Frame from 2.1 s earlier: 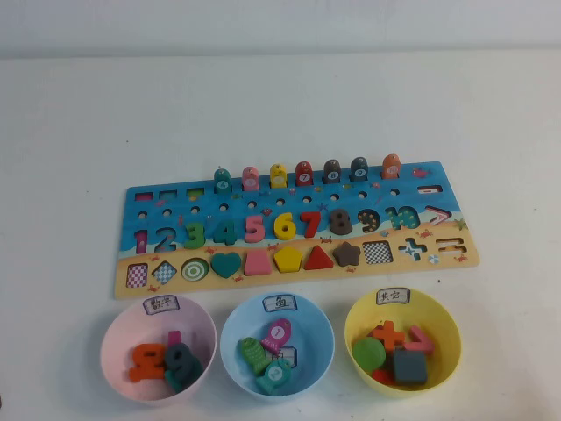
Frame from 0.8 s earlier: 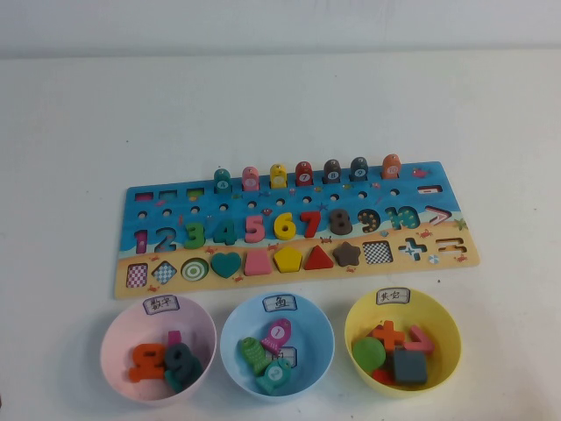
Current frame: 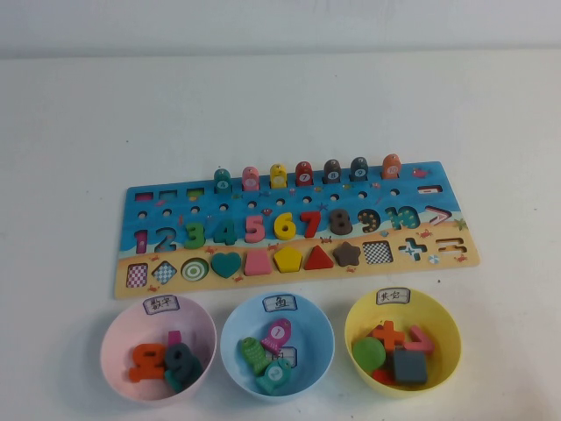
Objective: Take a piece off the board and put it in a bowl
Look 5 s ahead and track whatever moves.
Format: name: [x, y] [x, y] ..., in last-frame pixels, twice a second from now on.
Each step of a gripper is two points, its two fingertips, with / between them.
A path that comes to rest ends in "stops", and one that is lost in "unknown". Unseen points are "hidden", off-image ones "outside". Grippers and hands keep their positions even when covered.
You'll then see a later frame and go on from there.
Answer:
robot's left gripper: outside outside [85, 291]/[85, 291] [143, 221]/[143, 221] [215, 228]/[215, 228] [182, 228]/[210, 230] [184, 232]/[212, 232] [178, 232]/[206, 232] [179, 230]/[207, 230] [182, 237]/[205, 237] [187, 236]/[202, 236]

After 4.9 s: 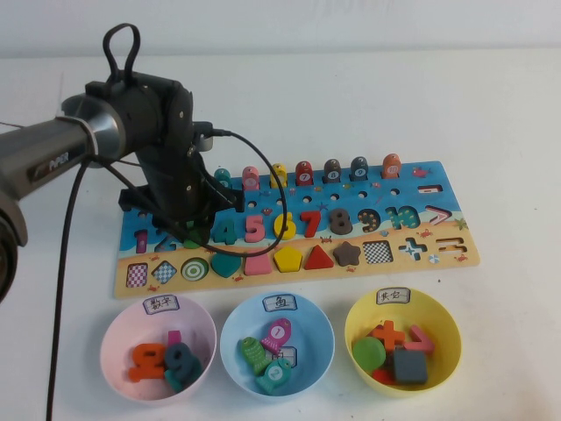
green number 3 piece: [194, 235] [190, 216] [186, 233] [183, 305] hidden hidden hidden hidden hidden hidden [157, 384]
robot's left gripper: [187, 236]/[202, 236] [186, 207]/[202, 207] [205, 216]/[222, 221] [179, 294]/[197, 302] [145, 350]/[165, 356] [148, 347]/[166, 351] [144, 357]/[163, 359] [148, 373]/[167, 374] [139, 368]/[178, 369] [142, 321]/[148, 321] [77, 310]/[77, 310]

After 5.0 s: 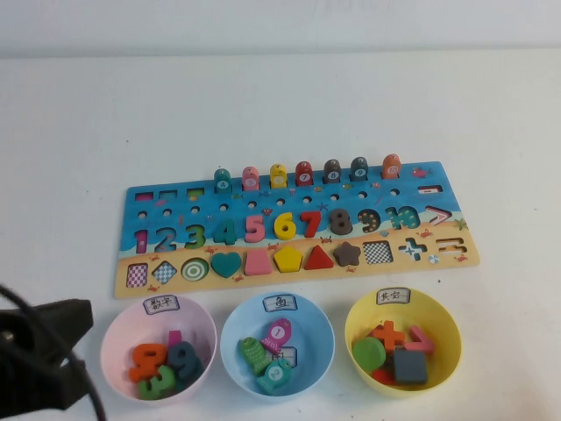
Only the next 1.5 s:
robot's left gripper: [77, 310]/[77, 310] [86, 331]/[87, 331] [81, 320]/[81, 320] outside

